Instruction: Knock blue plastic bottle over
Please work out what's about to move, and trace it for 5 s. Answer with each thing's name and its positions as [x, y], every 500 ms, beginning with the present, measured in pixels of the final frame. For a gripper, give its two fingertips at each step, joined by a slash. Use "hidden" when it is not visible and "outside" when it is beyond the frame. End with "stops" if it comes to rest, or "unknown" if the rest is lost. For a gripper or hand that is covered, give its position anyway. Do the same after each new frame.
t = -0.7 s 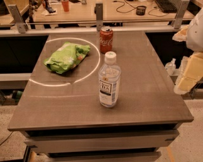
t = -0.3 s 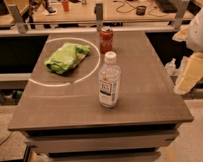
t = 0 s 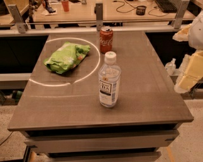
clear plastic bottle with white cap: [109, 81] [109, 81] [109, 81] [109, 81] [109, 81] [109, 81] [109, 81] [109, 81] [109, 81] [109, 81] [106, 84]
robot gripper: [174, 38]/[177, 90] [177, 48]/[182, 96] [175, 54]/[182, 105] [168, 57]/[177, 114] [161, 59]/[170, 118] [151, 64]/[160, 123] [136, 72]/[139, 130] [125, 77]/[122, 131] [119, 72]/[113, 122] [114, 69]/[106, 117] [105, 77]/[98, 112]

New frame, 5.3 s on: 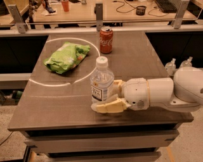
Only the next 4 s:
clear plastic bottle with white cap: [102, 87] [100, 85] [94, 69] [86, 57] [79, 58] [94, 59] [105, 65] [113, 73] [122, 81]
robot gripper: [99, 83]/[93, 107] [97, 85]/[93, 104] [94, 72]/[93, 92] [92, 59]/[94, 80] [90, 56]/[97, 76] [103, 55]/[111, 73] [112, 60]/[120, 76] [120, 68]/[127, 82] [127, 75]/[134, 89]

